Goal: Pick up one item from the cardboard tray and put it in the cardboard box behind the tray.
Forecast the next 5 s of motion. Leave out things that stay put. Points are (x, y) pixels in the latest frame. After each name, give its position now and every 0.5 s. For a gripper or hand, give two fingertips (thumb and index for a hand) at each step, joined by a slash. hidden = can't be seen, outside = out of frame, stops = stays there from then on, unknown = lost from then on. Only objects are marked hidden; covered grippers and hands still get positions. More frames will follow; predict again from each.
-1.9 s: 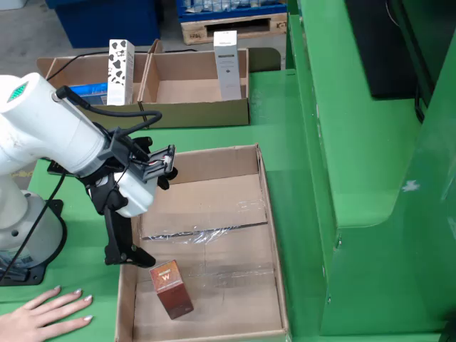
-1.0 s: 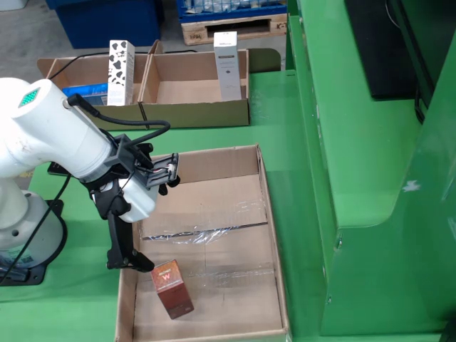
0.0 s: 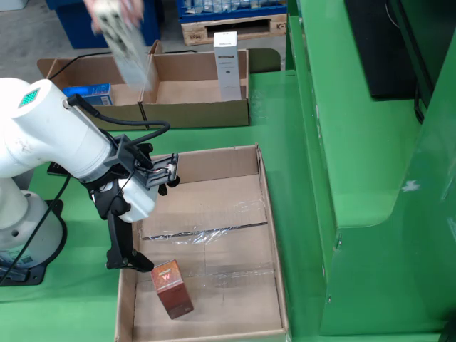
white cow-patterned carton: (125, 44) (162, 162) (184, 232) (186, 232) (190, 233) stops
white smartphone: (83, 163) (83, 163) (93, 162) (137, 157) (151, 156) hidden hidden hidden hidden hidden (12, 7)
hand on the left: (95, 31)/(131, 24) (144, 106)/(180, 101) (155, 119)/(181, 119) outside (14, 56)/(42, 52) (6, 21)/(21, 16) outside outside outside outside outside
hand on the right: outside outside outside (109, 148)/(127, 159) (109, 150)/(126, 162) (77, 160)/(87, 177) outside outside outside outside (11, 1)/(32, 16)

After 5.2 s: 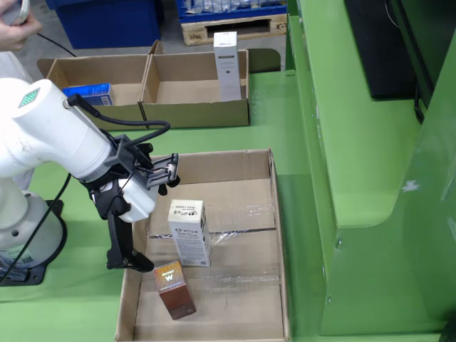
white smartphone: (12, 7) (21, 5) (18, 3) (12, 2) (7, 1) (4, 1) hidden hidden hidden hidden hidden
hand on the right: (13, 1)/(39, 25) (16, 4)/(37, 24) (14, 4)/(33, 17) (10, 3)/(28, 10) (7, 2)/(24, 3) (5, 1)/(21, 3) (3, 1)/(18, 1) (2, 1)/(15, 1) (3, 1)/(17, 1) (3, 1)/(18, 1) (4, 3)/(23, 14)

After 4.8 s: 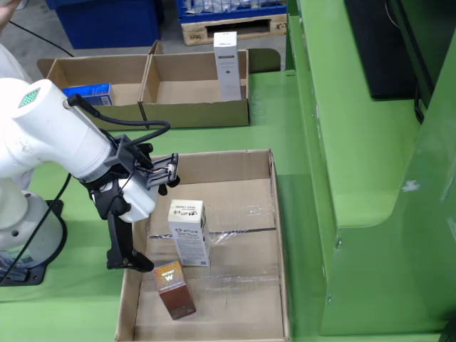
white smartphone: hidden hidden (23, 14) (28, 11) (82, 131) (95, 161) stops
hand on the right: (3, 1)/(19, 1) (5, 7)/(30, 33) (4, 9)/(33, 34) (12, 22)/(34, 26) (55, 134)/(66, 150) outside outside outside outside outside outside

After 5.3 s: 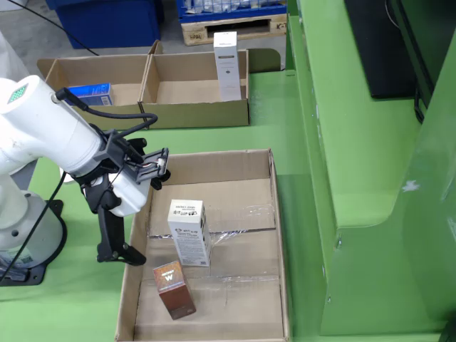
robot's right gripper: (158, 185)/(149, 251) (158, 176)/(151, 238) (161, 169)/(157, 230) (164, 170)/(161, 230) (171, 178)/(167, 239) (180, 182)/(178, 243) (188, 179)/(188, 240) (190, 174)/(191, 235) (191, 177)/(192, 237) (195, 184)/(196, 243) (195, 187)/(196, 246)

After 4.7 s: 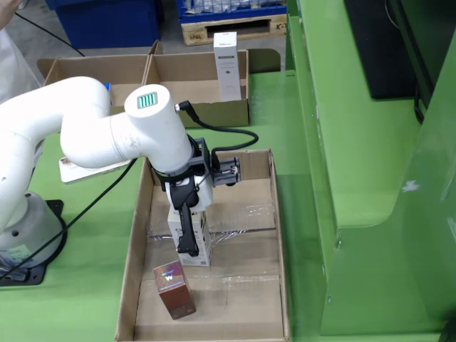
white cow-patterned carton: (190, 233) (190, 233) (190, 233) (190, 233) (190, 234) (190, 234) (193, 231) (178, 221) (177, 212) (180, 204) (191, 177)
robot's right gripper: (195, 187)/(195, 246) (195, 187)/(196, 246) (198, 199)/(198, 241) (199, 211)/(200, 234) (199, 211)/(200, 234) (199, 211)/(200, 234) (200, 210)/(201, 234) (186, 201)/(187, 224) (178, 174)/(181, 196) (175, 187)/(179, 208) (199, 144)/(206, 164)

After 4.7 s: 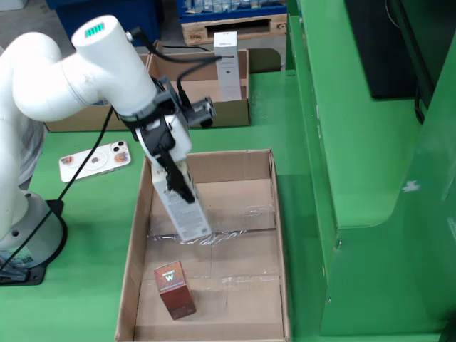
white cow-patterned carton: (181, 200) (198, 162) (214, 124) (217, 116) (217, 116) (219, 110) (214, 92) (208, 66) (199, 49) (189, 33) (179, 36)
robot's right gripper: (184, 175)/(189, 195) (207, 115)/(214, 134) (208, 91)/(216, 110) (209, 91)/(216, 110) (209, 91)/(216, 110) (211, 89)/(219, 107) (203, 70)/(216, 85) (195, 45)/(210, 56) (185, 25)/(202, 33) (174, 16)/(192, 23) (164, 18)/(183, 24)

